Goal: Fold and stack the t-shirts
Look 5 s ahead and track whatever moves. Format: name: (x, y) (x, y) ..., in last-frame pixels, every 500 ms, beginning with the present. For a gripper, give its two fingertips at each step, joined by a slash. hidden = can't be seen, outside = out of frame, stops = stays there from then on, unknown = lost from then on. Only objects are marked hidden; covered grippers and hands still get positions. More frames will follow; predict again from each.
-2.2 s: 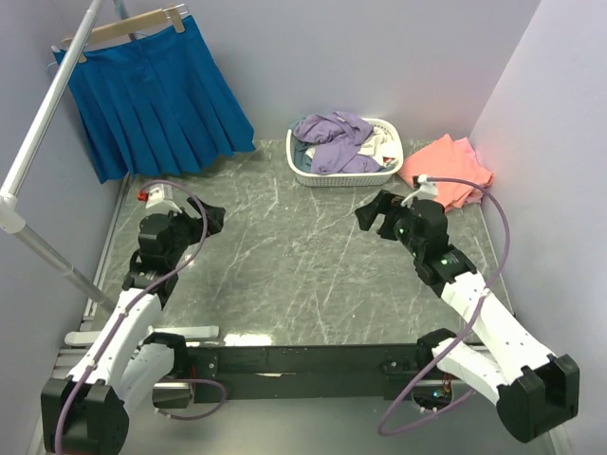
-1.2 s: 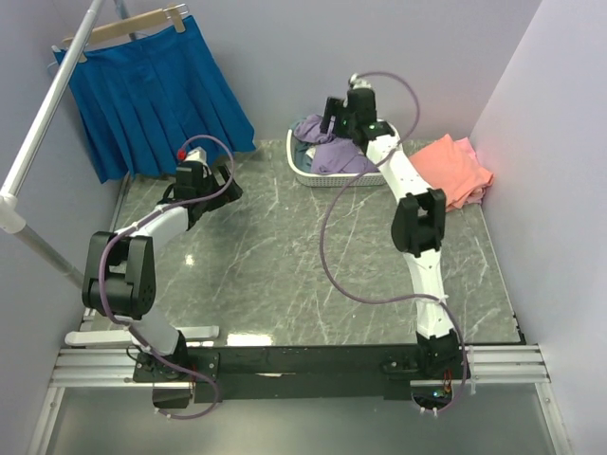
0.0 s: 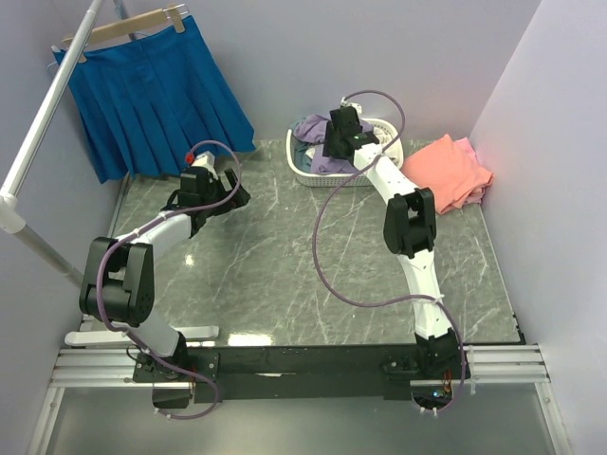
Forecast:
purple t-shirt: (337, 143) (332, 148) (327, 154) (321, 188) (313, 314) (307, 344) (307, 344) (307, 344) (307, 345) (311, 324) (320, 268)
robot's left gripper: (225, 204)/(249, 196) (227, 204)/(248, 197) (233, 213)/(251, 207) (221, 211)/(242, 205) (217, 214)/(240, 207) (243, 229)/(264, 223) (251, 224)/(273, 219) (250, 224)/(272, 219) (261, 257)/(284, 256) (251, 280)/(274, 278) (246, 263)/(274, 259)
robot's right gripper: (328, 151)/(345, 153) (336, 156)/(336, 156) (336, 112)/(336, 112) (332, 140)/(332, 140) (315, 229)/(348, 217) (317, 203)/(348, 201) (298, 183)/(326, 182) (300, 198)/(327, 195) (304, 264)/(332, 253) (328, 282)/(328, 282) (328, 186)/(328, 186)

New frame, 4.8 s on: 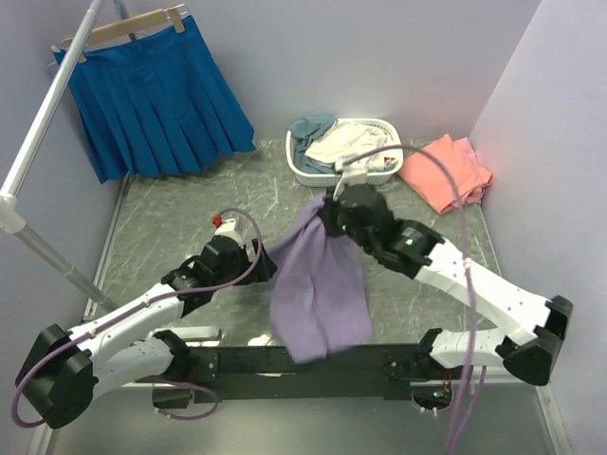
purple t-shirt: (318, 282) (324, 239) (315, 268) (311, 282) (311, 282) (289, 268) (279, 259) (280, 260) (280, 260) (280, 260) (285, 260)
robot's left gripper: (248, 270)/(275, 266) (238, 258)/(267, 251) (206, 248)/(233, 231) (235, 265)/(264, 256) (262, 258)/(285, 252) (282, 238)/(282, 238) (273, 180)/(294, 175) (240, 220)/(267, 211) (222, 257)/(246, 242) (222, 267)/(247, 251) (240, 256)/(242, 255)
robot's right gripper: (321, 211)/(321, 211) (321, 203)/(321, 203) (273, 291)/(289, 279) (330, 250)/(358, 246) (331, 259)/(358, 254) (326, 278)/(347, 273) (281, 320)/(304, 303) (314, 234)/(342, 230) (277, 217)/(300, 213) (267, 212)/(288, 208) (290, 215)/(290, 215)

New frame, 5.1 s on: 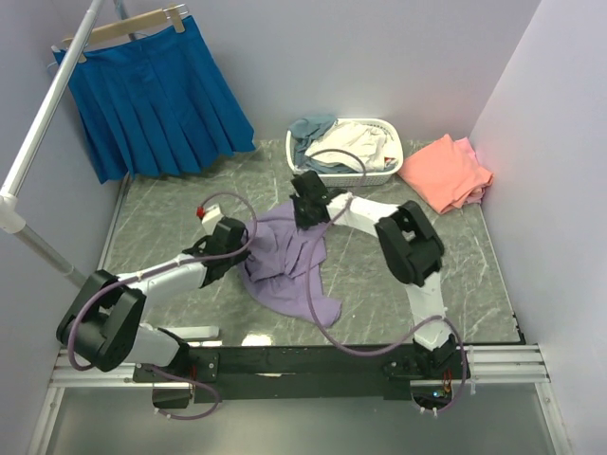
purple t-shirt: (286, 261) (280, 244) (280, 246) (279, 246) (279, 246) (279, 246) (279, 246) (279, 246) (283, 246) (291, 245) (304, 256)
robot's left gripper: (243, 248)/(244, 248) (257, 198)/(263, 196) (242, 209)/(270, 198) (213, 227)/(239, 210) (198, 245)/(220, 224) (197, 247)/(220, 226) (232, 261)/(259, 250) (257, 287)/(283, 285) (261, 291)/(275, 290) (261, 289)/(261, 289) (241, 266)/(242, 266)
robot's right gripper: (300, 223)/(300, 223) (340, 268)/(340, 268) (301, 248)/(320, 243) (261, 244)/(278, 234) (241, 248)/(258, 236) (272, 237)/(272, 237) (329, 196)/(329, 196) (333, 204)/(333, 204) (335, 205)/(335, 205) (341, 205)/(341, 205) (367, 205)/(367, 205)

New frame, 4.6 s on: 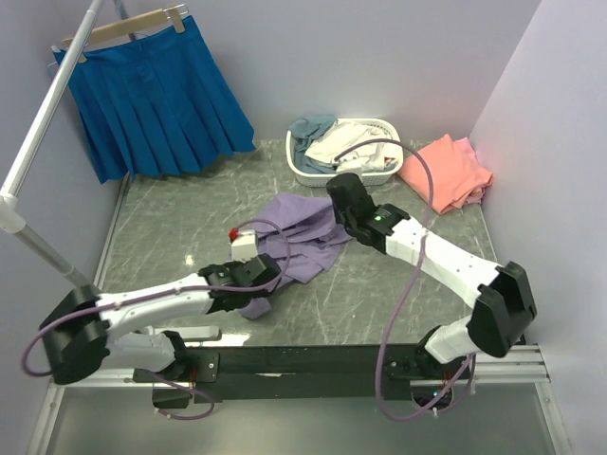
purple t-shirt: (293, 245) (307, 261) (315, 269) (315, 269) (315, 269) (315, 269) (318, 266) (320, 248) (315, 256) (341, 281) (355, 294)
robot's left gripper: (257, 282)/(257, 282) (239, 267)/(241, 267) (246, 269)/(248, 269) (244, 280)/(251, 279) (231, 277)/(243, 274) (233, 279)/(242, 277) (238, 263)/(238, 263) (179, 213)/(179, 213) (152, 207)/(153, 207) (174, 209)/(176, 209) (219, 206)/(226, 204)
robot's right gripper: (345, 204)/(345, 204) (373, 204)/(373, 204) (378, 209)/(378, 209) (374, 210)/(375, 210) (369, 213)/(371, 213) (368, 212)/(370, 212) (375, 210)/(375, 210) (450, 196)/(450, 196) (490, 210)/(490, 210) (453, 207)/(453, 207) (400, 192)/(400, 192)

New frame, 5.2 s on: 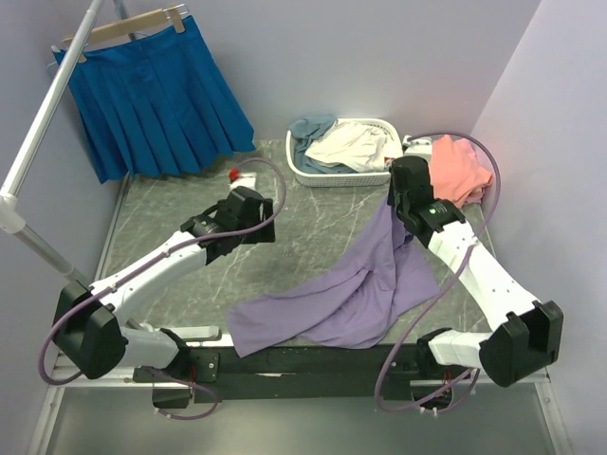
purple t-shirt: (351, 290) (351, 289) (351, 289) (332, 247) (312, 205) (318, 246) (320, 295) (313, 282) (312, 255) stops
robot's left gripper: (243, 231)/(271, 230) (253, 273)/(282, 278) (253, 294)/(281, 302) (259, 273)/(259, 273) (188, 172)/(188, 172) (181, 191)/(181, 191) (241, 237)/(241, 237) (234, 210)/(234, 210) (232, 181)/(239, 181) (221, 181)/(252, 177) (239, 267)/(269, 261)
robot's right gripper: (400, 187)/(400, 187) (391, 185)/(391, 185) (390, 188)/(390, 188) (395, 190)/(395, 190) (436, 166)/(436, 166) (476, 197)/(476, 197) (407, 196)/(407, 196) (394, 193)/(394, 193) (394, 171)/(415, 175) (391, 166)/(422, 174) (369, 253)/(397, 262)

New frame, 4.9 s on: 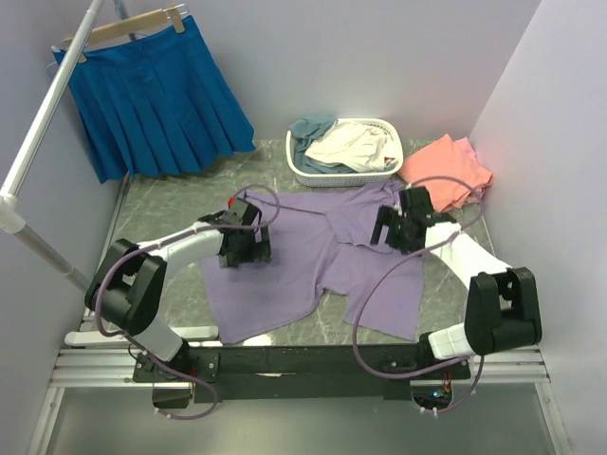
purple t-shirt: (312, 258) (312, 258) (308, 259) (305, 260) (304, 262) (303, 271) stops
robot's left gripper: (239, 264)/(269, 259) (235, 270)/(264, 263) (218, 269)/(249, 262) (209, 266)/(240, 259) (216, 268)/(247, 261) (217, 271)/(248, 265) (211, 271)/(242, 267) (215, 252)/(247, 245) (219, 251)/(250, 245) (220, 246)/(251, 239) (220, 243)/(252, 237)
robot's right gripper: (371, 243)/(400, 251) (363, 274)/(391, 286) (379, 300)/(410, 314) (358, 275)/(387, 288) (351, 284)/(379, 298) (340, 310)/(368, 326) (369, 303)/(400, 321) (394, 227)/(423, 245) (403, 212)/(440, 226) (390, 205)/(427, 213) (377, 201)/(405, 210)

